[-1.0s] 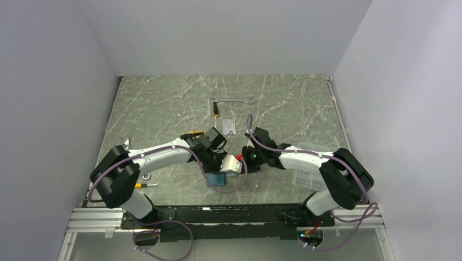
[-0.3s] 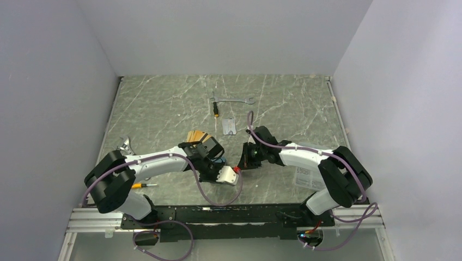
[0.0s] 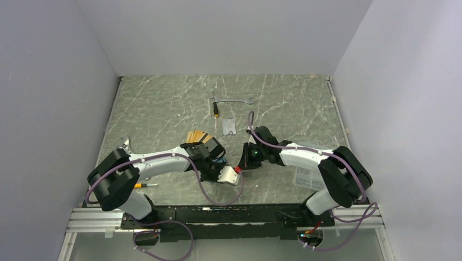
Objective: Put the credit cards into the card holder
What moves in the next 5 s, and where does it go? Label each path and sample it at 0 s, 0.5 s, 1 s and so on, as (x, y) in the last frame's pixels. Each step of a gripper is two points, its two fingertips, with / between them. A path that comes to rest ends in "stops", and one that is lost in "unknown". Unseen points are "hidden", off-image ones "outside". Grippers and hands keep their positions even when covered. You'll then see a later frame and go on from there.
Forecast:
robot's left gripper: (217, 179)/(216, 182) (217, 179)/(216, 182) (216, 180)/(216, 182) (216, 180)/(215, 181) (207, 170)/(206, 173) (208, 169)/(207, 171) (208, 170)/(207, 172) (208, 170)/(207, 172) (208, 171)/(207, 173) (208, 170)/(207, 172) (204, 171)/(203, 173)
robot's right gripper: (238, 168)/(238, 168) (232, 167)/(232, 167) (223, 166)/(223, 166) (220, 168)/(220, 168) (219, 169)/(219, 169) (219, 169)/(219, 169) (217, 170)/(217, 170) (217, 171)/(217, 171) (215, 174)/(215, 174) stops

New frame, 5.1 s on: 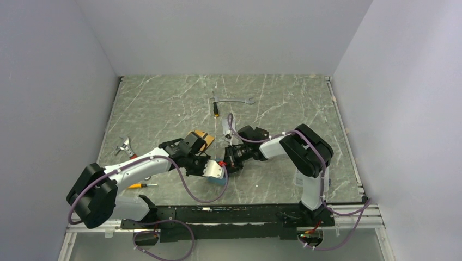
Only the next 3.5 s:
robot's left gripper: (204, 171)/(203, 173) (207, 175)/(206, 177) (211, 179)/(211, 181) (204, 146)/(203, 166) (156, 120)/(171, 131) (160, 131)/(176, 140) (155, 124)/(173, 132) (150, 126)/(169, 131)
robot's right gripper: (219, 175)/(219, 175) (217, 169)/(219, 170) (222, 164)/(222, 164) (230, 162)/(245, 164) (288, 128)/(308, 136) (311, 136)/(329, 147) (306, 129)/(325, 139) (299, 125)/(319, 131)

